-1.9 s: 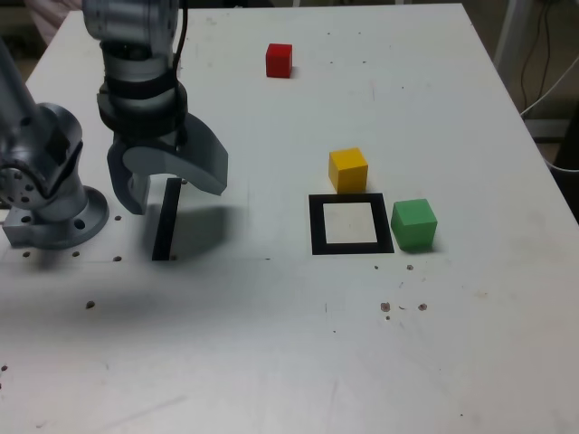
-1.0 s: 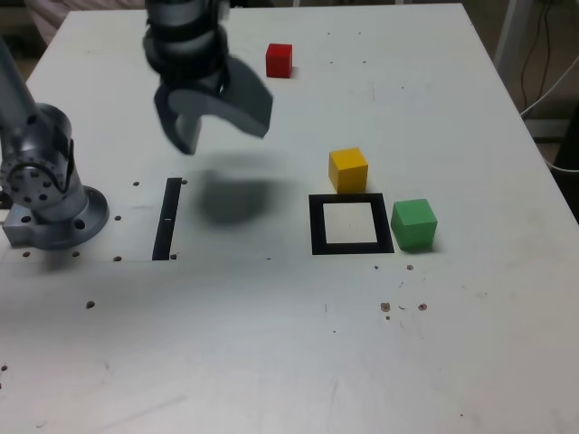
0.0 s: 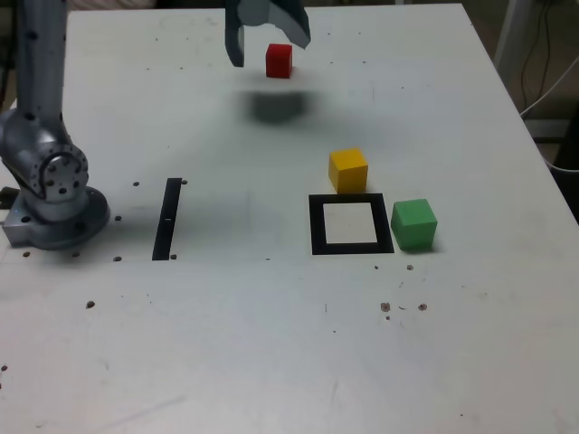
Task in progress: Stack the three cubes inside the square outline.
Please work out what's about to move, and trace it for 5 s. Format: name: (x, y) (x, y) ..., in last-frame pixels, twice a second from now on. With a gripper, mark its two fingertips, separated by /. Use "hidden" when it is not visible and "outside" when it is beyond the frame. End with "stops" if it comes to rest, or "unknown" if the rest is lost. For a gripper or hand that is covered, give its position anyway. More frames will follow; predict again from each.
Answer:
red cube: (279, 61) (279, 61) (279, 61) (279, 61) (279, 61) (280, 61) (281, 59) (287, 51) (284, 68) (304, 140) (330, 188)
gripper: (306, 60)/(244, 56) (298, 59)/(240, 54) (306, 57)/(252, 52) (312, 65)/(261, 59) (301, 74)/(263, 69) (292, 71)/(274, 70) (291, 71)/(273, 70) (299, 52)/(280, 51) (294, 70)/(269, 69) (323, 170)/(296, 167) (343, 205)/(317, 204)

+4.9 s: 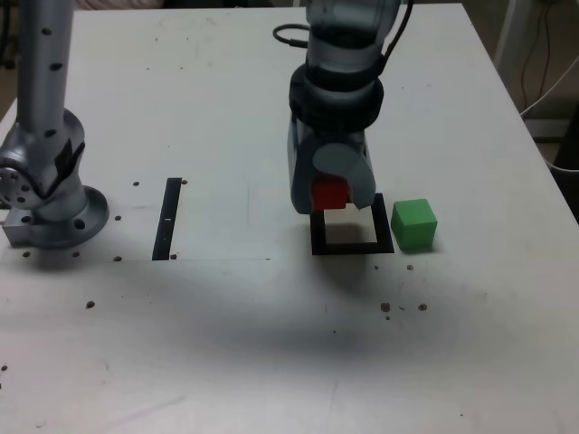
red cube: (329, 185) (335, 198) (340, 211) (343, 211) (346, 211) stops
gripper: (340, 202)/(315, 201) (339, 210)/(314, 208) (354, 226)/(327, 224) (400, 226)/(329, 220) (392, 225)/(314, 218) (374, 186)/(297, 176) (369, 154)/(297, 146) (378, 167)/(311, 160) (374, 178)/(318, 172) (366, 186)/(328, 183) (354, 180)/(334, 179)

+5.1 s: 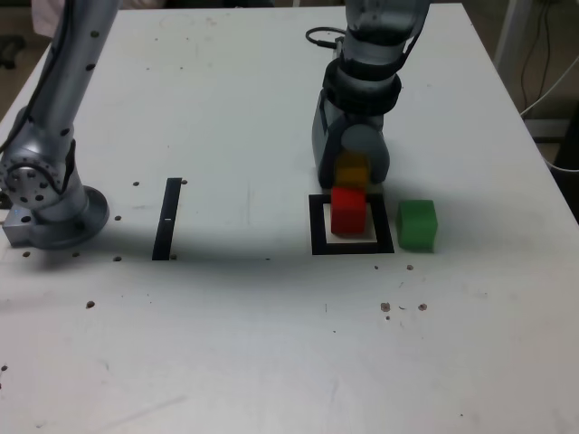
yellow cube: (352, 171) (358, 148) (351, 156) (345, 169) (344, 183) (346, 184) stops
gripper: (354, 180)/(334, 179) (359, 159)/(343, 159) (353, 159)/(334, 158) (348, 183)/(329, 181) (357, 200)/(324, 195) (397, 201)/(325, 190) (402, 197)/(325, 186) (388, 180)/(307, 170) (395, 155)/(306, 144) (449, 188)/(356, 170) (474, 208)/(383, 190)

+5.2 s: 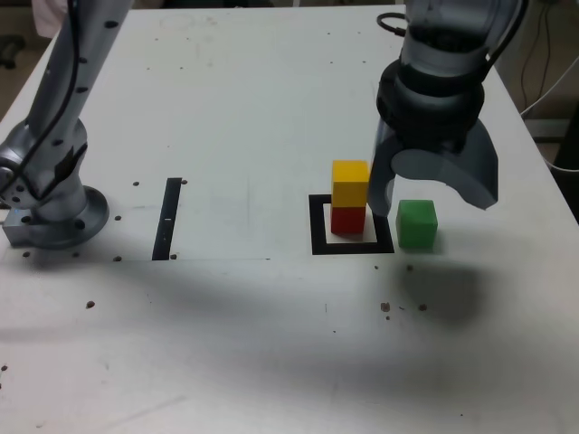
green cube: (417, 224) (417, 224) (417, 224) (417, 224) (418, 224) (420, 225) (418, 207) (404, 178) (359, 148) (345, 146) (349, 156)
gripper: (481, 214)/(390, 197) (468, 223)/(384, 206) (473, 232)/(390, 215) (472, 238)/(395, 223) (439, 245)/(391, 234) (429, 241)/(404, 236) (422, 237)/(408, 235) (406, 178)/(391, 176) (350, 139)/(335, 137) (347, 162)/(332, 159) (377, 176)/(336, 169)

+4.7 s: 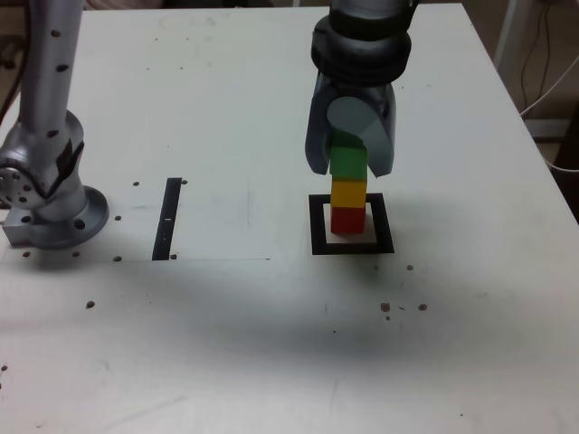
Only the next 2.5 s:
gripper: (350, 166)/(335, 163) (409, 182)/(331, 167) (411, 179)/(327, 162) (410, 151)/(322, 139) (331, 119)/(240, 109) (227, 157)/(141, 135)

